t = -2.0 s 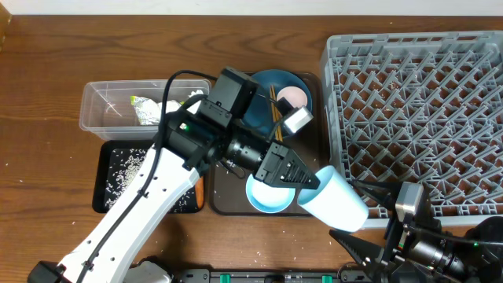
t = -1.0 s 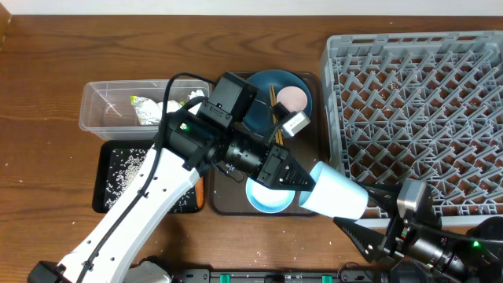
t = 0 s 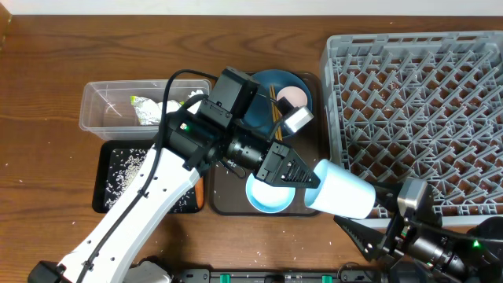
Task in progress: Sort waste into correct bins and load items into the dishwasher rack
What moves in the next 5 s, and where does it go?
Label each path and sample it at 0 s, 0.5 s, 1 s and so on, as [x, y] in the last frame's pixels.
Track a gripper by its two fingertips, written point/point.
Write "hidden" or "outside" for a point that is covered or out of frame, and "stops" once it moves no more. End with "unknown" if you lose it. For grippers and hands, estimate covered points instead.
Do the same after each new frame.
light blue cup: [340, 190] [339, 196] [340, 190] [348, 180] [368, 159] [384, 132] [369, 140] [361, 143] stops
robot's left gripper: [318, 185]/[319, 185] [320, 189]/[320, 189] [316, 188]/[320, 190] [293, 170]/[304, 174] [242, 150]/[265, 153] [228, 147]/[267, 151] stops
robot's right gripper: [336, 215]/[354, 183] [336, 220]/[350, 187] [338, 214]/[352, 186] [341, 204]/[358, 180] [361, 173]/[384, 168] [376, 135]/[401, 138] [363, 142]/[386, 145] [352, 145]/[386, 147] [350, 145]/[388, 147] [355, 140]/[392, 139] [360, 141]/[400, 138]

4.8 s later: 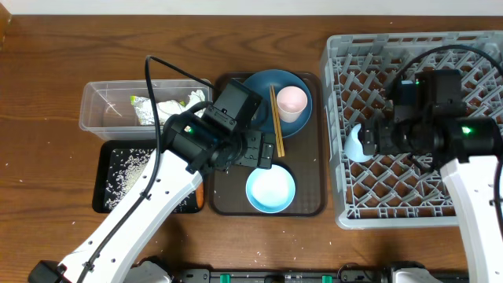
robot's left gripper: [226, 146]/[268, 151] [226, 146]/[268, 151] [226, 146]/[268, 151] [226, 146]/[268, 151] [226, 146]/[268, 151] [226, 146]/[268, 151] [226, 146]/[268, 151] [226, 146]/[268, 151] [226, 146]/[268, 151] [226, 146]/[268, 151] [242, 114]/[285, 116]
robot's right gripper: [360, 136]/[400, 133] [363, 138]/[382, 136] [364, 132]/[374, 131] [360, 139]/[364, 138] [361, 142]/[365, 142] [366, 140]/[370, 140] [366, 134]/[372, 133] [357, 138]/[363, 138] [351, 119]/[389, 117] [352, 123]/[392, 121] [352, 123]/[392, 121]

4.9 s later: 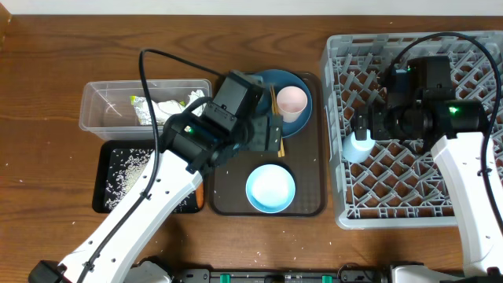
pink cup: [292, 104] [292, 104] [292, 104] [293, 105] [295, 97] [295, 158] [307, 179] [302, 189] [324, 192] [323, 189] [322, 188]
robot's left gripper: [237, 122]/[279, 126] [261, 100]/[301, 98] [270, 102]/[292, 100] [278, 106]/[280, 106] [278, 99]/[279, 99] [280, 153]/[281, 153] [293, 169]/[294, 169] [288, 176]/[289, 177] [313, 176]/[314, 177] [311, 167]/[312, 168] [314, 171]/[315, 172]
robot's right gripper: [352, 123]/[392, 121] [352, 123]/[392, 121] [352, 123]/[392, 121] [352, 123]/[393, 121] [352, 123]/[393, 121] [353, 123]/[393, 121] [342, 134]/[379, 138] [346, 175]/[377, 161] [343, 223]/[369, 186] [340, 238]/[357, 189] [339, 234]/[355, 181]

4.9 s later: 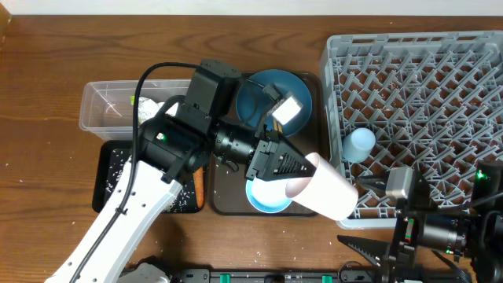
robot's right gripper: [339, 235]/[355, 182] [339, 236]/[351, 181] [339, 231]/[351, 175] [340, 225]/[347, 170] [340, 228]/[345, 176] [340, 219]/[345, 171] [340, 218]/[344, 170] [340, 217]/[344, 170] [340, 216]/[344, 168] [338, 212]/[337, 166] [333, 220]/[330, 172]

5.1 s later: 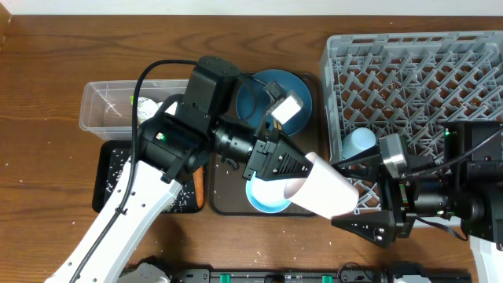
pink cup: [321, 187] [321, 185] [320, 183] [318, 180] [312, 173] [318, 159] [354, 144] [369, 150] [375, 162] [365, 176] [362, 178]
robot's left gripper: [316, 171]/[316, 172] [316, 170]/[316, 171] [316, 170]/[316, 171] [314, 172]/[314, 174] [305, 175]/[307, 178] [290, 156]/[297, 161] [271, 147]/[280, 151] [255, 144]/[269, 150] [240, 137]/[274, 151] stops
robot's right gripper: [333, 219]/[330, 172] [329, 216]/[323, 171] [326, 213]/[320, 175] [325, 208]/[320, 174] [322, 192]/[320, 159] [320, 178]/[326, 152] [345, 151]/[367, 141] [399, 163]/[429, 166] [381, 165]/[409, 167] [357, 175]/[381, 176] [355, 178]/[379, 179]

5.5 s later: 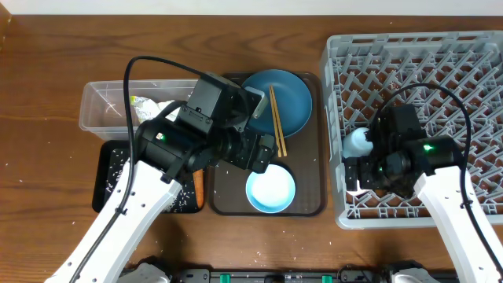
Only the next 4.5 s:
pink cup: [362, 178] [362, 178] [362, 178] [362, 178] [360, 178] [358, 177] [355, 177] stops
robot's right gripper: [347, 179]/[388, 180] [361, 178]/[397, 180] [362, 173]/[385, 175] [351, 174]/[365, 175] [355, 174]/[371, 174] [359, 172]/[377, 172] [334, 171]/[351, 168] [332, 172]/[350, 168] [351, 174]/[376, 174] [353, 175]/[386, 180]

